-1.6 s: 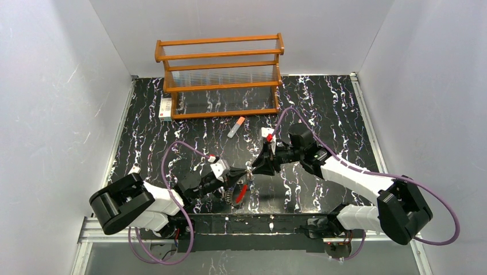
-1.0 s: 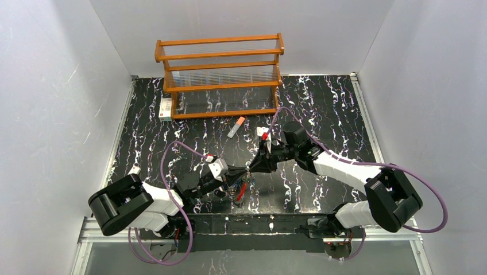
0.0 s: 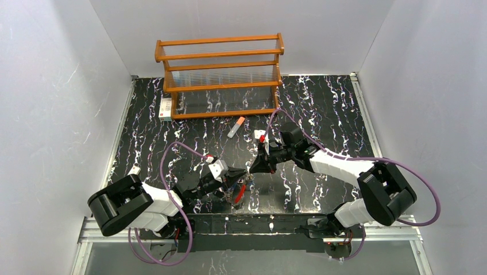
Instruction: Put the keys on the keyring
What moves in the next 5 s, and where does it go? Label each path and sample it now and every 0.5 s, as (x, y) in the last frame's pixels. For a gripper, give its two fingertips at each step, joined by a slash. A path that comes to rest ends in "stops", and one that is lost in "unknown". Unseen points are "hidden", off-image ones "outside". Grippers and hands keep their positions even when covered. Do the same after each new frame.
robot's left gripper: (249, 170)/(249, 170) (249, 170)/(249, 170) (249, 168)/(249, 168) (249, 169)/(249, 169) (249, 168)/(249, 168) (247, 164)/(249, 169) (242, 159)/(249, 175) (252, 173)/(253, 182) (255, 180)/(255, 183) (256, 180)/(256, 182) (256, 179)/(256, 179)
robot's right gripper: (249, 171)/(249, 171) (248, 172)/(248, 172) (251, 181)/(250, 171) (247, 171)/(248, 161) (245, 171)/(245, 170) (246, 170)/(246, 170) (257, 172)/(257, 172) (257, 181)/(257, 181) (255, 183)/(255, 183) (255, 183)/(255, 183) (254, 183)/(254, 179)

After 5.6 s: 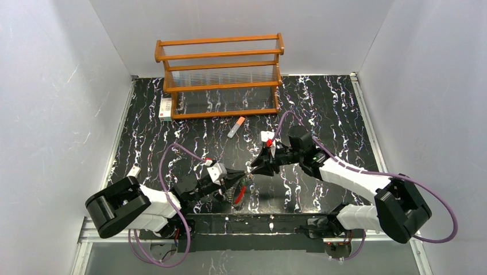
robot's right gripper: (251, 172)/(251, 165) (250, 172)/(250, 170) (250, 172)/(250, 172) (250, 173)/(250, 173) (250, 176)/(250, 176) (249, 177)/(249, 171) (248, 176)/(248, 167) (247, 173)/(247, 173) (250, 174)/(250, 174) (251, 176)/(251, 176) (249, 180)/(249, 180)

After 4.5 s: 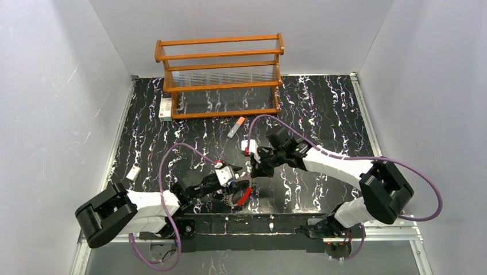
robot's left gripper: (246, 168)/(249, 178) (250, 176)/(250, 179) (251, 177)/(251, 177) (249, 174)/(249, 174) (248, 171)/(248, 171) stops
robot's right gripper: (251, 176)/(251, 176) (249, 180)/(249, 180) (250, 180)/(250, 178) (251, 173)/(252, 161) (251, 172)/(251, 165) (249, 174)/(248, 169) (247, 171)/(247, 171) (247, 174)/(247, 174) (245, 178)/(245, 174) (246, 175)/(247, 163) (243, 173)/(244, 170)

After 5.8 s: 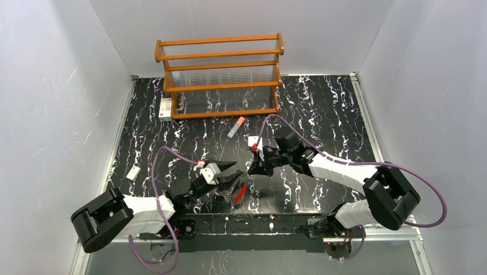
robot's left gripper: (240, 162)/(245, 170) (243, 170)/(245, 178) (250, 178)/(250, 182) (252, 179)/(252, 179) (245, 172)/(245, 172) (246, 169)/(246, 169) (246, 169)/(246, 169) (246, 169)/(246, 169) (244, 167)/(244, 167) (245, 168)/(245, 169) (242, 156)/(254, 174)
robot's right gripper: (248, 173)/(248, 173) (251, 179)/(251, 179) (250, 181)/(250, 181) (250, 183)/(250, 176) (253, 173)/(253, 163) (248, 170)/(247, 167) (247, 170)/(247, 170) (246, 174)/(246, 171) (250, 172)/(252, 156) (252, 171)/(258, 152) (258, 163)/(265, 148)

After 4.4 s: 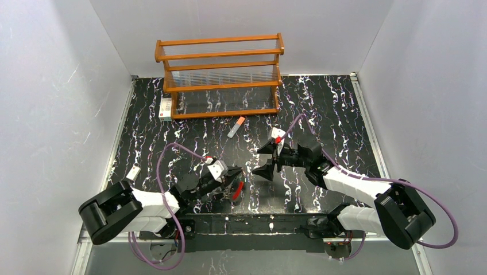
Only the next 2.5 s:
robot's left gripper: (245, 168)/(245, 168) (243, 158)/(253, 175) (222, 146)/(238, 157) (188, 137)/(209, 142) (172, 147)/(192, 152) (168, 142)/(187, 145)
robot's right gripper: (252, 170)/(257, 151) (256, 164)/(263, 148) (267, 153)/(276, 142) (289, 139)/(307, 132) (303, 145)/(324, 143) (310, 141)/(330, 140)

